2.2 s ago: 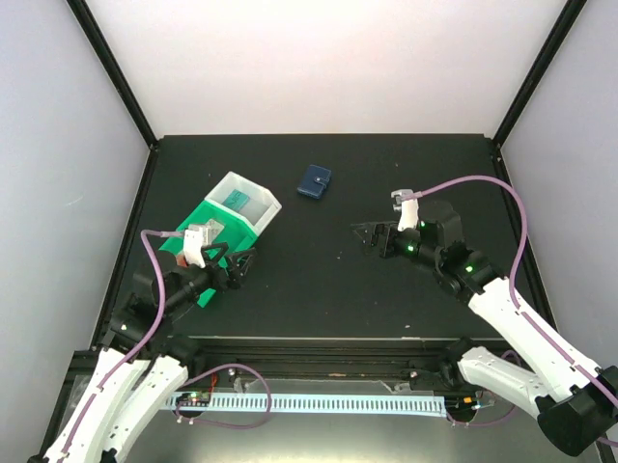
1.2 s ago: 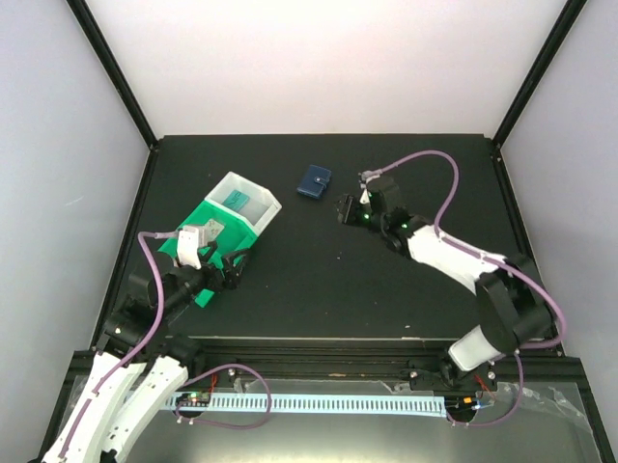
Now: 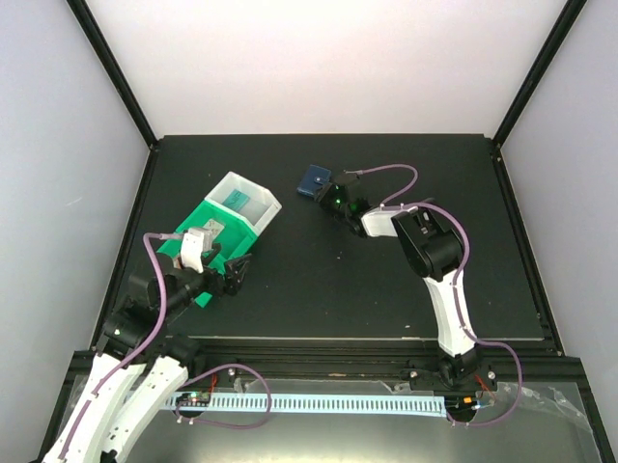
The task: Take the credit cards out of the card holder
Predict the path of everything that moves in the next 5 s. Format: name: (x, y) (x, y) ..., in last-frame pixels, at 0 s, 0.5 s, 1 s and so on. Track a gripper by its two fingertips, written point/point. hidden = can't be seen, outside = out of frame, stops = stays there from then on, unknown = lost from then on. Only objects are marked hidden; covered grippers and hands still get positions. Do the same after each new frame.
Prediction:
blue card holder: (314, 181) (314, 181) (314, 182) (315, 188) (318, 210) (324, 261) (326, 277) stops
robot's left gripper: (220, 246)/(252, 257) (220, 246)/(251, 257) (220, 246)/(252, 257) (221, 246)/(252, 257) (225, 247)/(256, 256) (245, 260)/(272, 265) (259, 274)/(283, 275) (257, 276)/(280, 277) (258, 277)/(280, 278) (257, 279)/(280, 280) (256, 282)/(280, 282)
robot's right gripper: (316, 191)/(325, 198) (319, 188)/(324, 194) (321, 188)/(324, 193) (321, 190)/(321, 190) (329, 211)/(329, 211) (338, 269)/(338, 269) (335, 281)/(342, 281) (324, 279)/(332, 276) (327, 279)/(334, 276) (329, 274)/(333, 273) (330, 272)/(330, 272)

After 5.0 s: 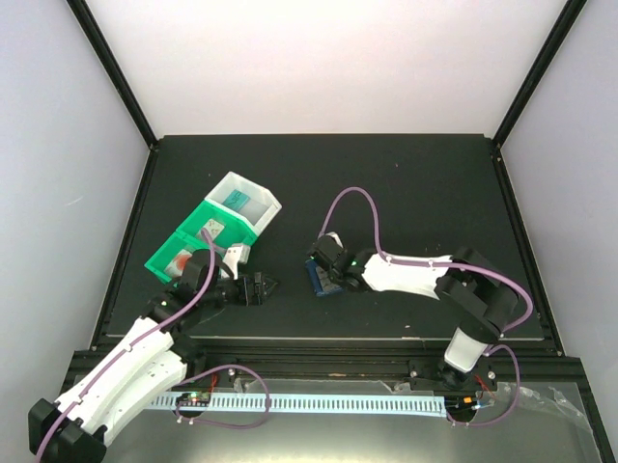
blue card holder: (324, 276) (314, 280) (299, 284) (295, 284) (292, 284) (300, 285) (302, 289) (304, 292) (307, 295) stops
robot's left gripper: (256, 282)/(280, 282) (257, 288)/(281, 287) (264, 291)/(285, 290) (266, 292)/(287, 291) (268, 296)/(285, 294) (272, 296)/(281, 295) (279, 295)/(279, 294) (282, 298)/(282, 298) (283, 303)/(284, 302) (284, 305)/(288, 304) (287, 303)/(290, 303)
robot's right gripper: (330, 272)/(330, 272) (324, 278)/(324, 278) (309, 283)/(309, 283) (306, 280)/(306, 280) (307, 279)/(307, 279) (328, 289)/(328, 289) (334, 293)/(337, 292) (317, 283)/(331, 280) (293, 289)/(303, 288) (304, 302)/(313, 300) (305, 303)/(312, 300)

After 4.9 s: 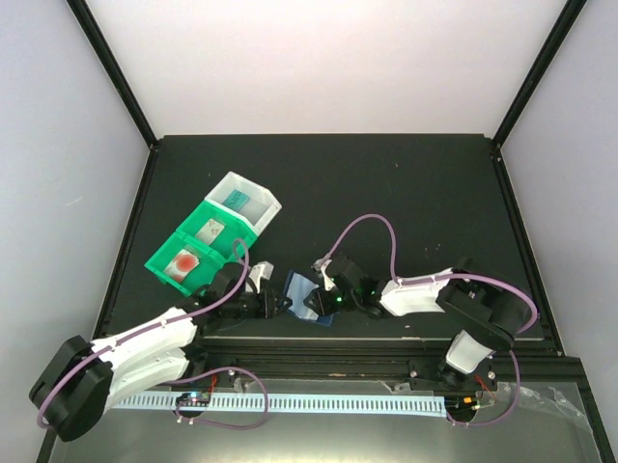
robot's right gripper: (305, 303)/(312, 300) (300, 300)/(317, 296) (292, 291)/(311, 289) (301, 292)/(315, 291) (318, 292)/(333, 290) (299, 283)/(317, 282) (289, 285)/(308, 286) (295, 288)/(310, 289) (304, 290)/(317, 290) (315, 283)/(331, 283) (294, 282)/(313, 283)

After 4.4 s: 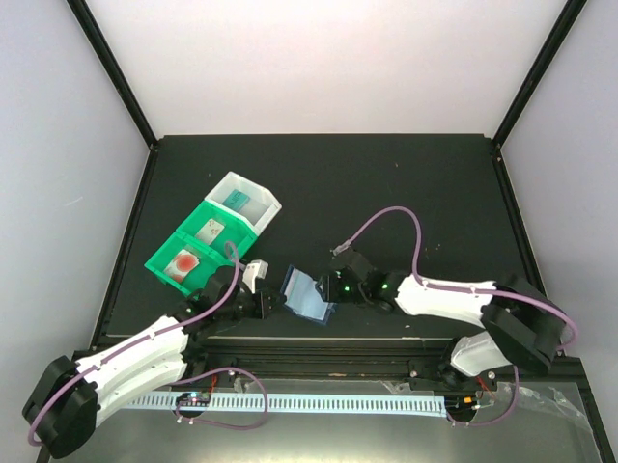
robot's right gripper: (316, 286)/(330, 286) (296, 281)/(315, 282) (293, 289)/(312, 290) (292, 290)/(310, 291) (300, 290)/(319, 290) (313, 288)/(333, 285) (295, 281)/(317, 279) (296, 283)/(318, 281) (315, 287)/(337, 284) (300, 278)/(311, 276) (296, 287)/(302, 287)

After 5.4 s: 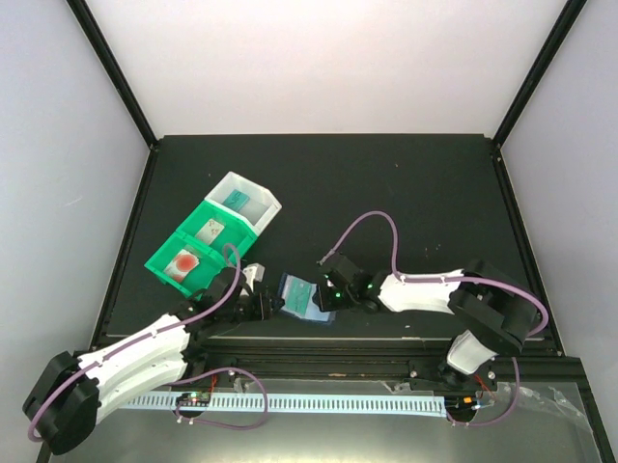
teal VIP card: (298, 296) (303, 298) (305, 298) (305, 298) (307, 297) (309, 296) (311, 296) (317, 294) (322, 290) (322, 288) (316, 301)
robot's left gripper: (274, 303)/(284, 302) (277, 299)/(287, 298) (288, 299)/(291, 299) (290, 307)/(291, 307) (290, 307)/(291, 307) (290, 307)/(291, 307) (290, 307)/(290, 307) (289, 307)/(290, 307) (283, 297)/(299, 297) (278, 277)/(301, 281) (287, 286)/(298, 294)
robot's right gripper: (314, 299)/(320, 298) (321, 297)/(327, 295) (311, 298)/(318, 298) (310, 298)/(316, 299) (316, 294)/(316, 294) (317, 295)/(323, 296) (316, 295)/(319, 295) (326, 293)/(326, 293) (333, 290)/(333, 290) (333, 285)/(333, 285) (326, 299)/(326, 299)

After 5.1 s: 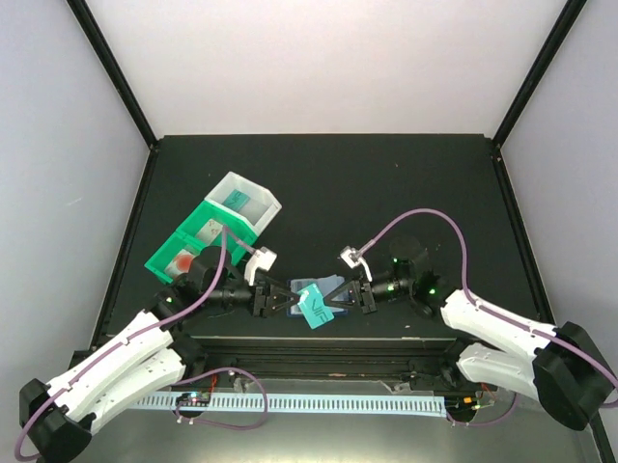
teal VIP card: (314, 306) (314, 312) (313, 313) (306, 296) (272, 254) hidden hidden hidden hidden hidden hidden
robot's left gripper: (289, 290)/(299, 298) (297, 297)/(300, 303) (300, 300)/(301, 301) (296, 293)/(296, 293) (258, 248)/(259, 248) (230, 216)/(231, 216) (218, 200)/(218, 199) (222, 192)/(223, 192) (223, 194)/(224, 193) (226, 191)/(226, 191) (225, 190)/(227, 188)
robot's right gripper: (325, 301)/(325, 301) (325, 306)/(325, 306) (323, 308)/(323, 308) (323, 306)/(323, 301) (322, 295)/(327, 285) (326, 294)/(331, 284) (331, 297)/(336, 284) (332, 297)/(338, 284) (331, 294)/(338, 281) stops

